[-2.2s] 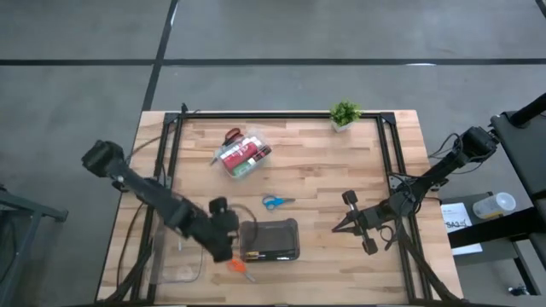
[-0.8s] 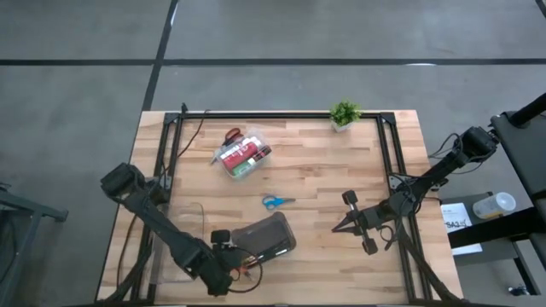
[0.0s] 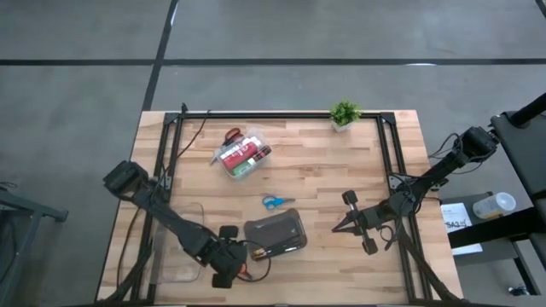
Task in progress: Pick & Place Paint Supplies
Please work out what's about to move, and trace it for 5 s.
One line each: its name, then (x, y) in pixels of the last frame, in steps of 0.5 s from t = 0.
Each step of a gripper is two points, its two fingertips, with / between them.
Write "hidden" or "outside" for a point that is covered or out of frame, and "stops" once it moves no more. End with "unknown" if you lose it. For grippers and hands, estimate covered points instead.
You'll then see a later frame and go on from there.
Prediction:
orange scissors: (240, 269) (237, 267) (234, 251) (234, 231) (235, 228) (235, 228) (235, 228) (236, 228) stops
robot's left gripper: (238, 254)/(237, 265) (235, 256)/(233, 267) (233, 240)/(233, 250) (230, 212)/(232, 222) (231, 210)/(233, 220) (232, 209)/(236, 218) (230, 215)/(234, 224) (231, 225)/(232, 236) (232, 224)/(231, 234) (232, 223)/(232, 233) (232, 228)/(232, 229)

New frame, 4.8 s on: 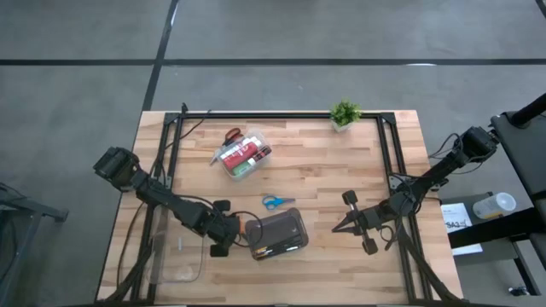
orange scissors: (240, 228) (241, 228) (237, 227) (231, 223) (225, 219) (195, 230) (182, 233) stops
robot's left gripper: (232, 227)/(232, 231) (232, 228)/(232, 228) (231, 227)/(231, 228) (228, 224)/(228, 224) (218, 216)/(218, 217) (191, 226)/(191, 226) (185, 229)/(186, 231) (195, 219)/(201, 227) (224, 183)/(231, 193) (252, 182)/(257, 192) (265, 186)/(269, 196)

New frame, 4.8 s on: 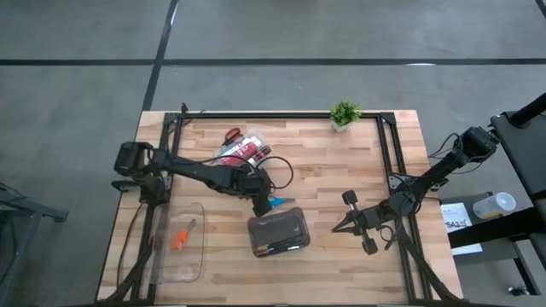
gray tray with paintbrushes: (279, 232) (279, 232) (279, 231) (280, 227) (280, 229) (282, 237) (282, 244) stops
robot's left gripper: (261, 186)/(266, 195) (265, 186)/(270, 195) (265, 189)/(270, 198) (265, 190)/(269, 199) (267, 197)/(271, 206) (281, 204)/(284, 214) (276, 202)/(279, 212) (267, 192)/(272, 201) (263, 192)/(268, 201) (259, 193)/(264, 203) (261, 198)/(263, 203)

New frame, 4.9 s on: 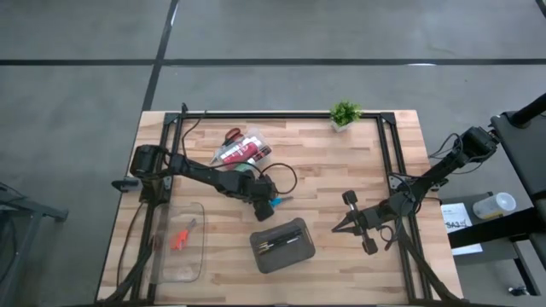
blue scissors: (276, 201) (274, 204) (274, 205) (270, 205) (266, 199) (251, 198) (225, 204) (202, 217) (186, 233) (185, 236) (187, 242)
robot's left gripper: (260, 198)/(263, 204) (262, 201)/(263, 202) (262, 201)/(263, 201) (261, 200)/(261, 200) (258, 197)/(258, 198) (243, 188)/(243, 188) (213, 201)/(213, 201) (184, 224)/(185, 224) (168, 243)/(168, 243) (167, 243)/(168, 243) (177, 250)/(177, 250)

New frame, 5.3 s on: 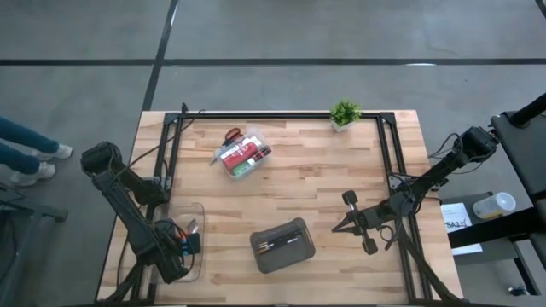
clear tub of paint bottles: (244, 155) (244, 155) (244, 155) (244, 155) (244, 155) (244, 155) (244, 155) (246, 157) (247, 157) (248, 157) (262, 159)
robot's left gripper: (176, 251)/(177, 250) (176, 250)/(177, 250) (176, 250)/(183, 249) (182, 225)/(189, 224) (202, 167)/(208, 169) (213, 146)/(219, 148) (218, 155)/(225, 156) (224, 156)/(229, 158) (211, 155)/(217, 157) (220, 155)/(226, 157) (240, 167)/(245, 170)

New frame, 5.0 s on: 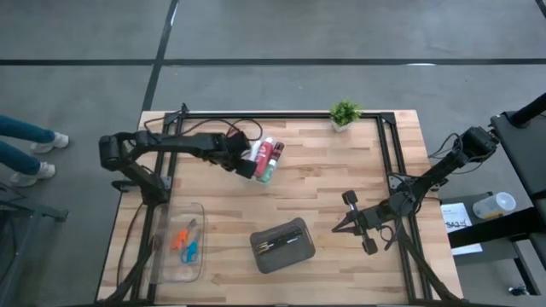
red and black scissors: (227, 143) (227, 143) (227, 143) (227, 143) (227, 143) (227, 143) (227, 143) (225, 146) (220, 159) (222, 178) (223, 179)
robot's left gripper: (240, 167)/(245, 170) (233, 148)/(239, 151) (220, 148)/(227, 150) (217, 151)/(223, 152) (225, 146)/(231, 147) (231, 141)/(237, 143) (228, 135)/(233, 137) (227, 140)/(232, 142) (222, 156)/(227, 158) (223, 173)/(230, 175) (229, 163)/(234, 166)

